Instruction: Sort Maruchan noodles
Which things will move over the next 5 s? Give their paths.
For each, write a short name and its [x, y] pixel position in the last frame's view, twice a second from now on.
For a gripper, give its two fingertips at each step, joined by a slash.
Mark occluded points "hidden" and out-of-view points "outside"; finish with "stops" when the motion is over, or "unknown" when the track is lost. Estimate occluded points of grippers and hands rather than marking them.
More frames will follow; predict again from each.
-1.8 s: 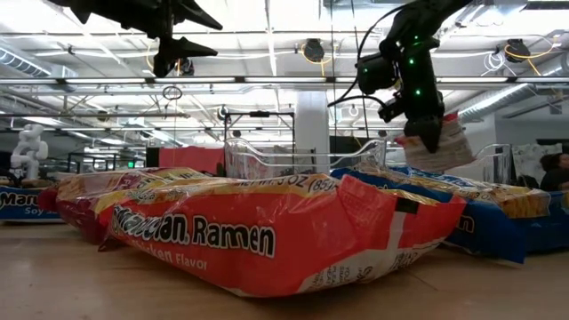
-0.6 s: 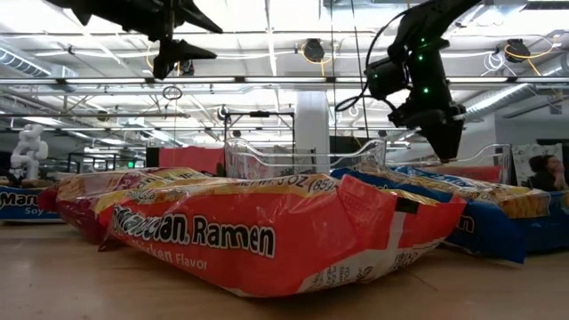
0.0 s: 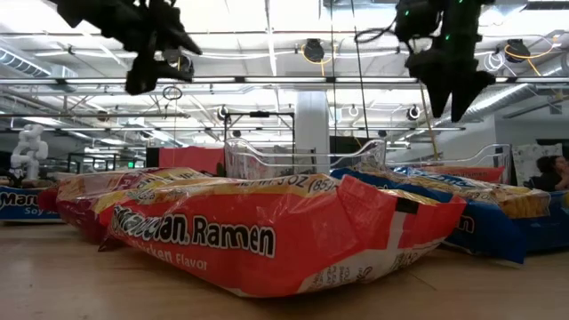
blue soy sauce ramen packet: [36, 204] [36, 204] [36, 204] [36, 204] [36, 204] [39, 205] [46, 206] [82, 183] [138, 143] [201, 76] [238, 24]
dark red roast beef ramen packet: [124, 205] [124, 205] [124, 205] [124, 205] [124, 205] [125, 205] [127, 205] [136, 205] [150, 205] stops
orange-red chicken ramen packet: [277, 231] [277, 231] [277, 231] [277, 231] [277, 231] [279, 231] [282, 232] [295, 236] [314, 242] stops
robot's left gripper: [192, 81]/[200, 54] [105, 108]/[120, 81] [27, 120]/[57, 101] [14, 145]/[39, 128] [5, 176]/[34, 160] outside/[28, 190] [19, 217]/[34, 200] [68, 177]/[69, 176] [128, 121]/[128, 121] [179, 45]/[179, 45] outside
robot's right gripper: [438, 115]/[455, 119] [396, 88]/[408, 98] [411, 106]/[420, 118] [409, 94]/[413, 109] [400, 90]/[409, 108] [405, 85]/[414, 104] [401, 80]/[411, 101] [396, 77]/[407, 98] [377, 64]/[388, 88] [346, 16]/[356, 50] outside/[334, 27]

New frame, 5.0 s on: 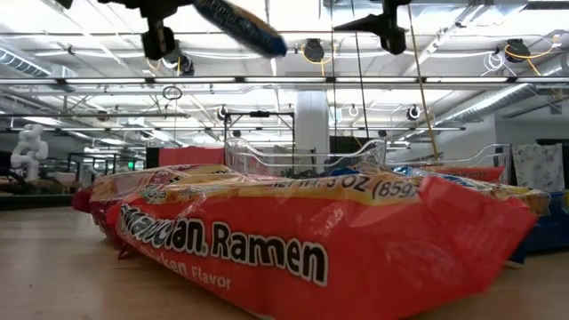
blue soy sauce ramen packet: [238, 24] [262, 2] [264, 1] [265, 0] hidden [244, 2] [266, 42] [287, 83] [306, 120] [316, 144] [326, 159]
robot's left gripper: outside outside outside outside outside [229, 8]/outside [222, 44]/[228, 19] [213, 67]/[222, 45] [210, 73]/[219, 49] [211, 67]/[219, 43] [211, 63]/[218, 37]
robot's right gripper: outside/[334, 27] outside/[320, 25] outside/[287, 22] outside/[268, 12] outside outside/[273, 7] [286, 22]/[286, 37] [300, 78]/[305, 92] [310, 112]/[317, 123] [314, 132]/[323, 142] [324, 143]/[337, 154]

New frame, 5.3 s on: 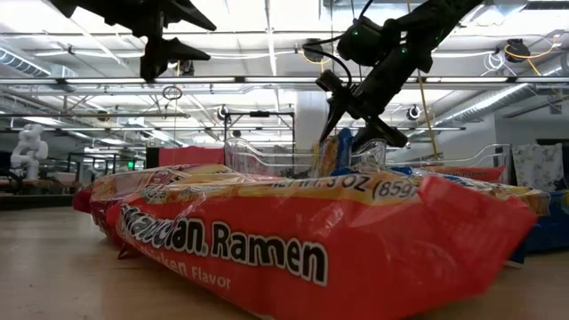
robot's left gripper: [211, 58]/[216, 30] [205, 49]/[208, 17] [199, 56]/[203, 25] [162, 79]/[164, 47] [126, 118]/[131, 85] [132, 158]/[137, 126] [111, 193]/[93, 166] [107, 207]/[81, 186] [117, 207]/[88, 187] [121, 206]/[93, 191] [109, 215]/[71, 197]
robot's right gripper: [322, 142]/[338, 155] [330, 132]/[348, 147] [343, 105]/[360, 121] [336, 44]/[347, 67] [344, 21]/[352, 47] [361, 13]/[366, 44] [378, 5]/[379, 38] [391, 3]/[390, 37] [390, 23]/[392, 54] [368, 24]/[373, 54] [365, 30]/[372, 59]

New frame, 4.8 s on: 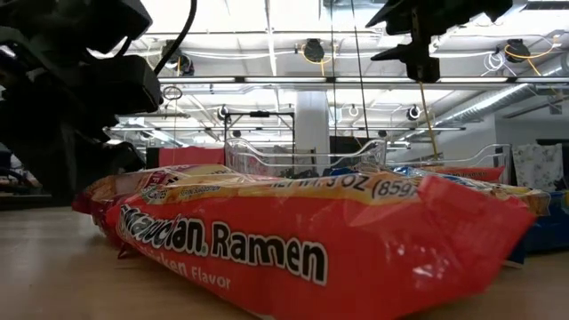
dark red roast beef ramen packet: [153, 204] [153, 204] [153, 204] [173, 196] [191, 171] [167, 134] [170, 71] [195, 26] [216, 15] [138, 20] [189, 26]
robot's left gripper: [103, 217]/[67, 200] [105, 221]/[65, 203] [104, 225]/[75, 210] [110, 229]/[102, 223] [140, 173]/[139, 173] [127, 97]/[127, 97] [164, 26]/[164, 26] outside [164, 1]/[164, 1] [168, 4]/[168, 4] [212, 23]/[212, 23]
robot's right gripper: [366, 27]/[372, 57] [362, 34]/[370, 62] [359, 42]/[369, 68] [358, 46]/[369, 70] [358, 48]/[368, 71] [360, 44]/[369, 70] [320, 12]/[326, 45] outside outside/[249, 19] outside/[241, 29] [234, 4]/[250, 48]

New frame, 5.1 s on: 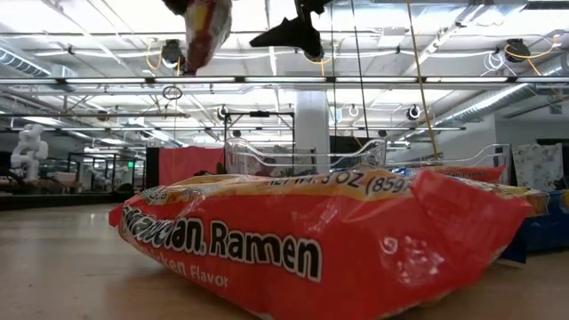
dark red roast beef ramen packet: [207, 27] [216, 36] [218, 39] [220, 41] [222, 44] [232, 41] [241, 38] [241, 39] [243, 30] [261, 19] [287, 1]
robot's left gripper: [210, 29]/[210, 29] [208, 42]/[208, 42] [210, 44]/[210, 44] [221, 34]/[221, 34] [204, 47]/[204, 47] [199, 45]/[199, 45] [203, 42]/[203, 42] [203, 42]/[203, 42] [197, 30]/[201, 15] [186, 10]/outside outside
robot's right gripper: [237, 1]/[254, 44] [240, 6]/[258, 47] outside/[248, 34] [233, 11]/[250, 50] [237, 23]/[254, 54] [236, 18]/[250, 47] [231, 16]/[247, 51] [234, 27]/[243, 47] [236, 17]/[242, 35] [254, 2]/[257, 19] outside

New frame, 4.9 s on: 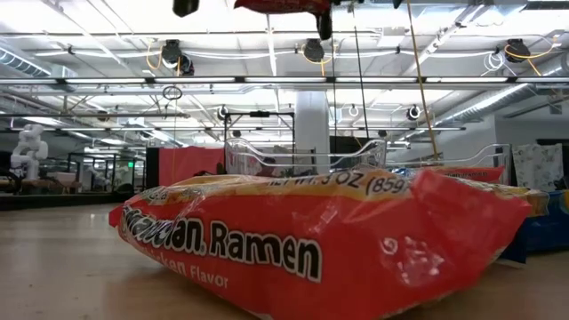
dark red roast beef ramen packet: [283, 1] [304, 0] [300, 0] [297, 0] [296, 0] [283, 2] [242, 1] hidden hidden hidden hidden
robot's left gripper: outside outside [277, 12]/outside [298, 3]/outside outside [287, 8]/outside outside outside outside outside outside
robot's right gripper: outside outside outside outside outside outside/[304, 9] outside/[316, 18] outside/[332, 22] outside/[343, 21] outside/[351, 15] outside/[355, 3]

